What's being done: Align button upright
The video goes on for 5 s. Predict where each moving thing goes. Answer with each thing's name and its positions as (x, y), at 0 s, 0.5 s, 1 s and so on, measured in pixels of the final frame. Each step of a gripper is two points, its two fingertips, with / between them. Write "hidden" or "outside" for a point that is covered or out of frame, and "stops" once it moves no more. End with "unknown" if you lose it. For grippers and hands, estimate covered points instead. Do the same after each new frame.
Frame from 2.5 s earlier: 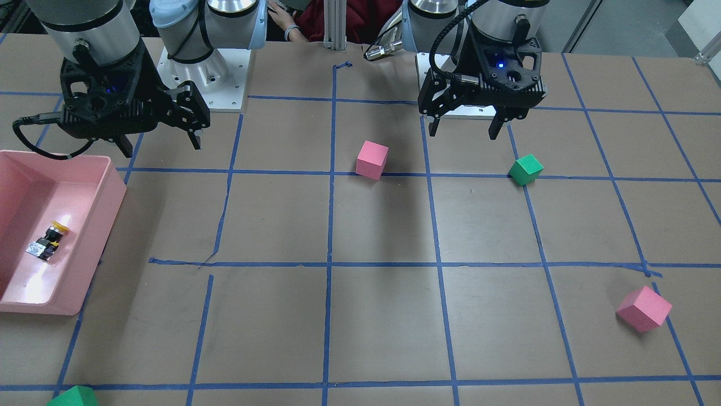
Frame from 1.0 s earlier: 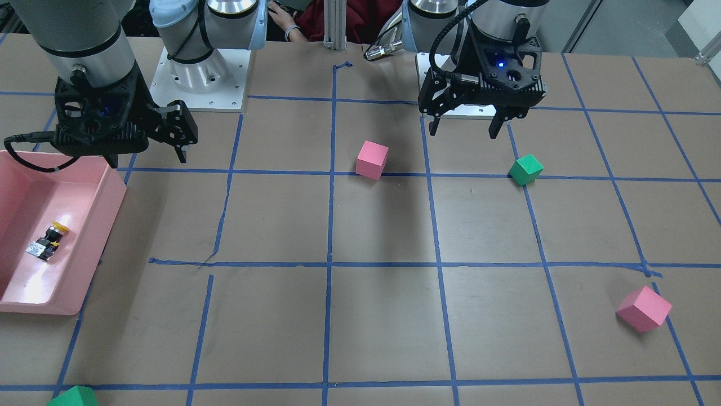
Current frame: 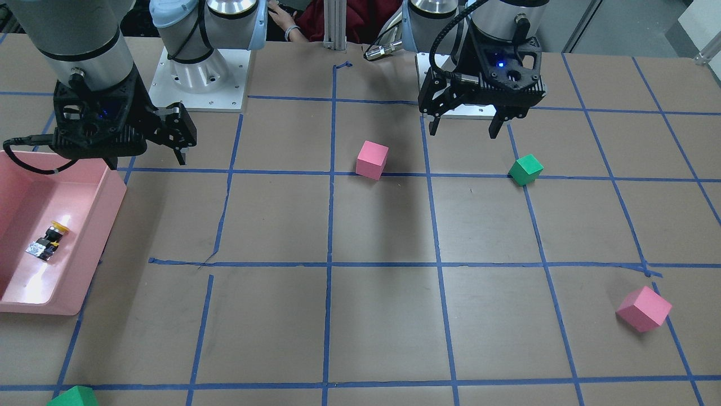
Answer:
yellow-capped push button: (47, 241) (47, 241) (47, 241) (47, 241) (47, 241) (47, 241) (47, 241) (47, 241) (43, 240) (39, 238) (19, 228)
robot's right gripper: (179, 161)/(117, 165) (185, 163)/(124, 163) (167, 176)/(108, 172) (74, 223)/(23, 210) (52, 241)/(6, 230) (48, 240)/(5, 233) (51, 248)/(8, 241) (55, 248)/(11, 244) (58, 246)/(17, 242) (52, 245)/(32, 243) (36, 233)/(15, 231)

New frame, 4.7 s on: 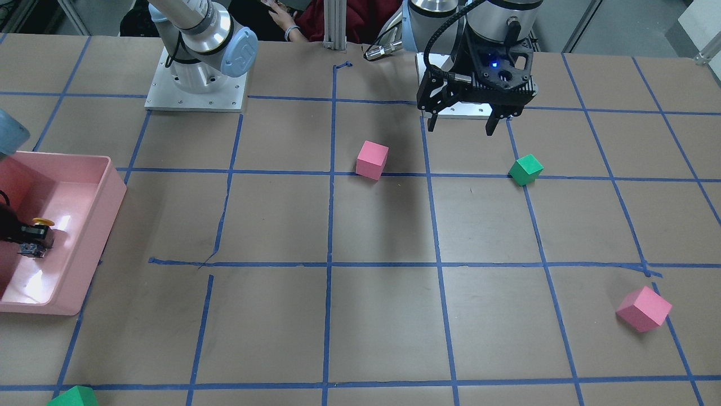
yellow-capped push button: (37, 238) (10, 224) (42, 235) (80, 250) (203, 280) (260, 292) (308, 303) (337, 308) (340, 306) stops
robot's left gripper: (485, 132)/(432, 129) (485, 132)/(432, 129) (485, 133)/(432, 130) (485, 132)/(432, 129) (486, 132)/(433, 130) (487, 135)/(434, 133) (487, 145)/(434, 143) (478, 162)/(427, 160) (473, 165)/(423, 166) (454, 189)/(407, 189) (430, 226)/(385, 224)
robot's right gripper: (49, 243)/(29, 242) (26, 230)/(4, 228) (7, 234)/outside (100, 252)/(74, 252) (226, 280)/(203, 278) (291, 294)/(270, 292) (341, 306)/(321, 302) (351, 308)/(332, 305) (358, 292)/(315, 287) (314, 273)/(267, 264) (253, 220)/(206, 204)

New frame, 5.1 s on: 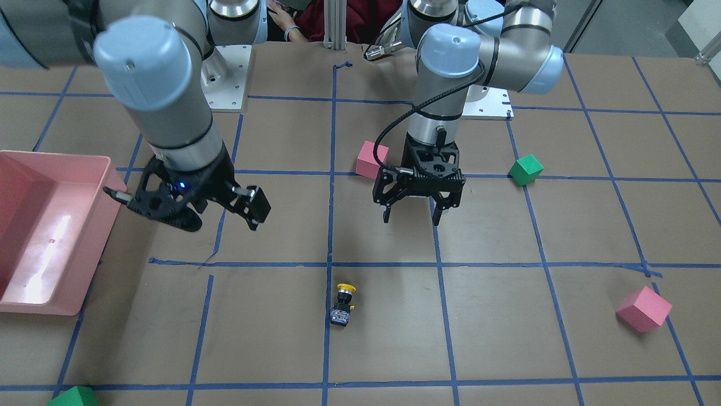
yellow-capped push button: (342, 304) (342, 304) (342, 304) (342, 304) (344, 304) (350, 301) (357, 298) (354, 283) (334, 253) (314, 234) (317, 240)
robot's left gripper: (425, 230)/(380, 228) (403, 261)/(360, 257) (379, 281)/(338, 274) (368, 294)/(328, 285) (360, 298)/(328, 290) (350, 302)/(333, 298) (362, 306)/(343, 303) (364, 273)/(346, 274) (335, 243)/(321, 250) (311, 222)/(301, 234) (315, 232)/(309, 248)
robot's right gripper: (252, 213)/(204, 198) (248, 203)/(200, 185) (251, 208)/(200, 197) (233, 204)/(180, 199) (232, 194)/(178, 190) (233, 194)/(180, 191) (232, 192)/(179, 188) (232, 187)/(179, 183) (226, 161)/(171, 155) (219, 147)/(164, 141) (217, 140)/(161, 134)

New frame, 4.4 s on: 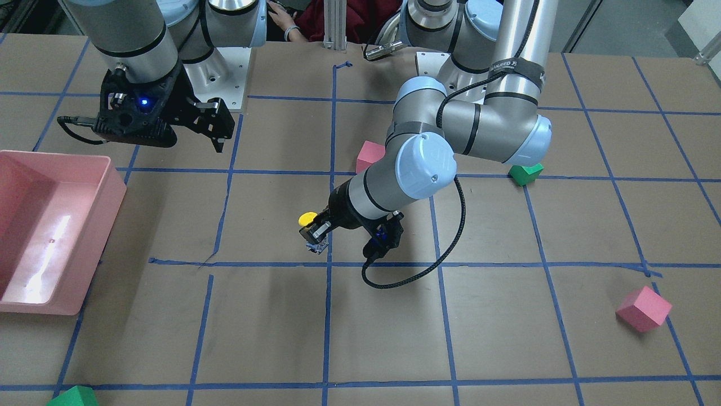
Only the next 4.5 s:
yellow-capped push button: (313, 232) (316, 239) (319, 245) (322, 251) (322, 251) (324, 252) stops
robot's left gripper: (316, 224)/(305, 235) (312, 230)/(306, 245) (318, 239)/(312, 253) (321, 243)/(316, 257) (322, 244)/(317, 257) (327, 242)/(318, 263) (368, 250)/(356, 284) (396, 239)/(367, 259) (438, 219)/(389, 217) (471, 181)/(417, 173)

